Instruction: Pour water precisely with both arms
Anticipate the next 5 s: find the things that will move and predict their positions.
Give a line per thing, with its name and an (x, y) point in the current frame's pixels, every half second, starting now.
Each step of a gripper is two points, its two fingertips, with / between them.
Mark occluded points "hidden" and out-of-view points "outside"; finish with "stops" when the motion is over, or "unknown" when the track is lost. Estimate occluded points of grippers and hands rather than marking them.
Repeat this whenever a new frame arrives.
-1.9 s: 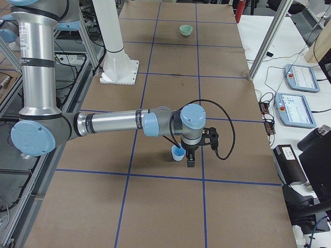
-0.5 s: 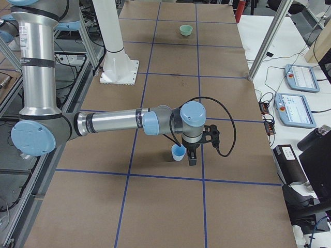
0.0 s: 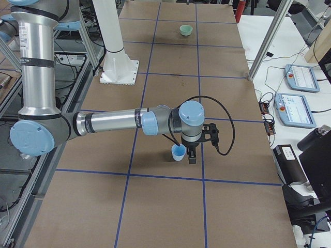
pale green bowl: (186, 30) (186, 30) (186, 30) (186, 30) (186, 31) (191, 28) (199, 23) (199, 37) (196, 58) (193, 68) (191, 71)
robot's left gripper: (187, 2)/(187, 5) (186, 17)/(187, 20) (186, 23)/(187, 27) (186, 26)/(187, 30) (186, 28)/(186, 30) (186, 26)/(186, 26) (195, 20)/(195, 20) (196, 36)/(196, 36) (193, 56)/(193, 57) (189, 66)/(189, 66) (187, 67)/(188, 68)

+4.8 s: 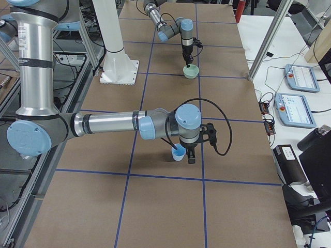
robot's left gripper: (188, 67)/(188, 67) (187, 64)/(191, 67) (191, 57)/(196, 61) stops
robot's right gripper: (188, 141)/(191, 159) (189, 141)/(192, 158) (186, 145)/(187, 163) (176, 143)/(173, 160) (170, 137)/(166, 153) (169, 135)/(166, 149) (169, 140)/(165, 153) (172, 142)/(168, 155) (175, 146)/(171, 158) stops

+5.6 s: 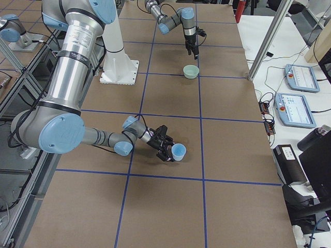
light blue cup: (178, 152) (179, 152) (180, 152) (183, 152) (191, 143) (195, 120) (199, 97) (202, 74) (194, 71) (187, 70) (181, 68)
robot's left gripper: (190, 56)/(195, 60) (190, 56)/(195, 60) (190, 56)/(195, 60) (190, 56)/(195, 60) (190, 55)/(195, 59) (191, 47)/(194, 51) (190, 39)/(193, 43) (192, 36)/(193, 41) (192, 29)/(192, 35) (192, 24)/(191, 30) (192, 23)/(191, 29)
robot's right gripper: (177, 149)/(174, 161) (181, 149)/(178, 161) (183, 149)/(180, 161) (187, 150)/(184, 159) (193, 142)/(192, 151) (201, 114)/(202, 123) (202, 81)/(206, 90) (200, 71)/(206, 78) (192, 69)/(198, 76) (185, 66)/(191, 71) (180, 66)/(186, 69)

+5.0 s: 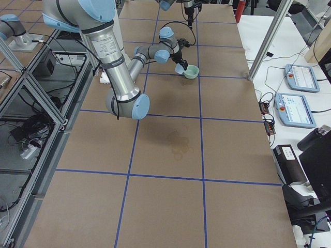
light blue cup: (180, 68) (180, 71) (180, 73) (184, 72) (185, 69) (186, 67) (186, 66) (185, 65) (185, 65) (185, 63) (187, 62)
robot's right gripper: (179, 66)/(185, 70) (175, 73)/(181, 76) (180, 72)/(186, 76) (183, 71)/(188, 75) (183, 69)/(189, 72) (184, 67)/(191, 70) (185, 68)/(191, 70) (183, 67)/(190, 69) (182, 67)/(189, 69) (182, 67)/(188, 68) (186, 61)/(192, 63)

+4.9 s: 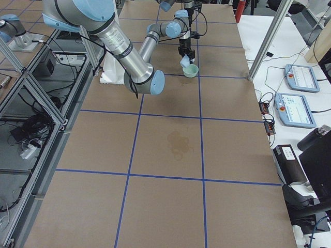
light blue cup: (185, 61) (193, 65) (200, 71) (192, 93) (184, 112) (178, 121) (172, 128) (171, 129) stops
robot's right gripper: (184, 62)/(191, 64) (195, 56)/(200, 61) (202, 70)/(203, 76) (201, 96)/(198, 103) (188, 112)/(183, 119) (180, 124)/(176, 131) (177, 127)/(173, 135) (176, 127)/(172, 135) (175, 126)/(170, 136) stops

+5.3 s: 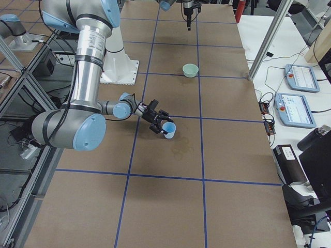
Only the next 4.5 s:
pale green bowl: (190, 70) (190, 70) (190, 70) (190, 70) (190, 70) (190, 70) (191, 71) (191, 70) (193, 60) (194, 50)
robot's left gripper: (190, 25)/(189, 31) (189, 25)/(189, 31) (190, 26)/(190, 32) (191, 34)/(193, 39) (192, 48)/(195, 53) (189, 62)/(191, 68) (187, 66)/(189, 72) (189, 68)/(190, 69) (191, 62)/(192, 62) (192, 46)/(193, 46)
robot's right gripper: (173, 123)/(168, 134) (174, 115)/(169, 125) (180, 103)/(175, 113) (193, 99)/(190, 107) (206, 105)/(207, 116) (206, 120)/(209, 133) (202, 124)/(206, 139) (200, 124)/(205, 139) (197, 127)/(203, 143) (186, 137)/(190, 154)

